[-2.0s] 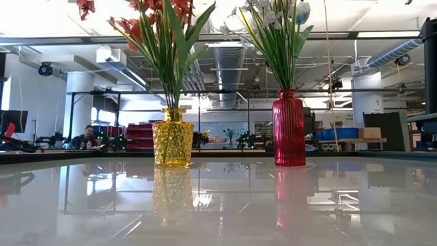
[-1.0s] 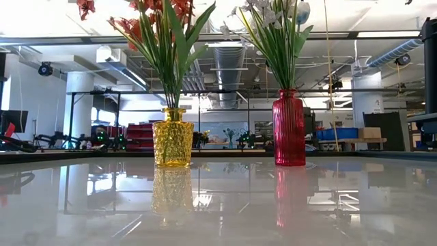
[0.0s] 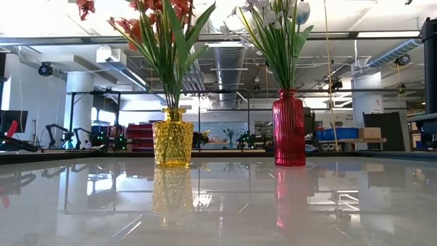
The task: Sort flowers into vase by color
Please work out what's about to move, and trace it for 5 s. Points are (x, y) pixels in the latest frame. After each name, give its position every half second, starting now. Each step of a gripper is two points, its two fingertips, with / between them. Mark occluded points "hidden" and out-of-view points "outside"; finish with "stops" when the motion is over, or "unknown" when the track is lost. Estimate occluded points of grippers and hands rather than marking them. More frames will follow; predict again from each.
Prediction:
flower stem with broad green leaves: hidden (313, 14) (307, 16) (306, 16) stops
robot's left gripper: outside outside outside outside outside outside outside outside (167, 23)/outside (229, 81)/(276, 71) (280, 98)/(335, 95)

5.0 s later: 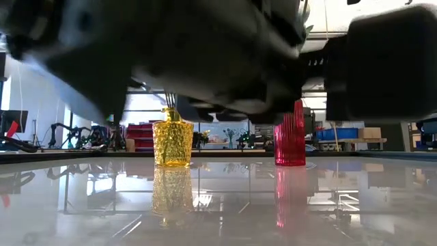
robot's left gripper: (280, 98)/(335, 95) (267, 96)/(314, 104) (262, 108)/(303, 110) (282, 114)/(327, 117) (277, 119)/(330, 124) (265, 122)/(312, 122) (261, 124)/(302, 124) (261, 124)/(301, 124) (263, 125)/(298, 123) (267, 126)/(301, 124) (268, 126)/(302, 124)

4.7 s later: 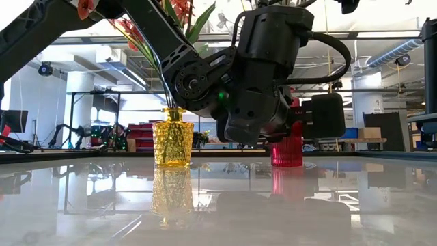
flower stem with broad green leaves: hidden hidden hidden hidden (290, 27) (291, 32) hidden (295, 36) stops
robot's left gripper: (267, 126)/(301, 124) (268, 126)/(302, 124) (268, 126)/(302, 125) (268, 127)/(302, 125) (268, 127)/(302, 126) (268, 127)/(302, 126) (275, 115)/(310, 115) (270, 107)/(306, 108) (270, 77)/(310, 74) outside outside
robot's right gripper: outside outside outside/(284, 0) (277, 19)/(277, 19) (275, 37)/(275, 37) (275, 43)/(275, 43) (275, 37)/(277, 41) (289, 19)/(291, 30) outside/(301, 9) outside outside

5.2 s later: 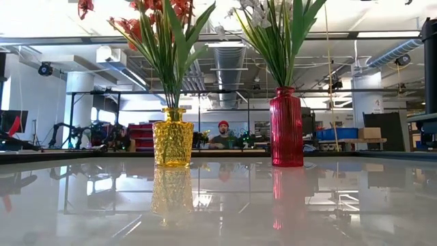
robot's left gripper: outside outside outside outside outside outside (87, 26)/(87, 26) (99, 65)/(99, 65) stops
robot's right gripper: outside outside outside outside outside outside (363, 2)/(355, 16) (357, 27)/(352, 34) (356, 29)/(351, 36) stops

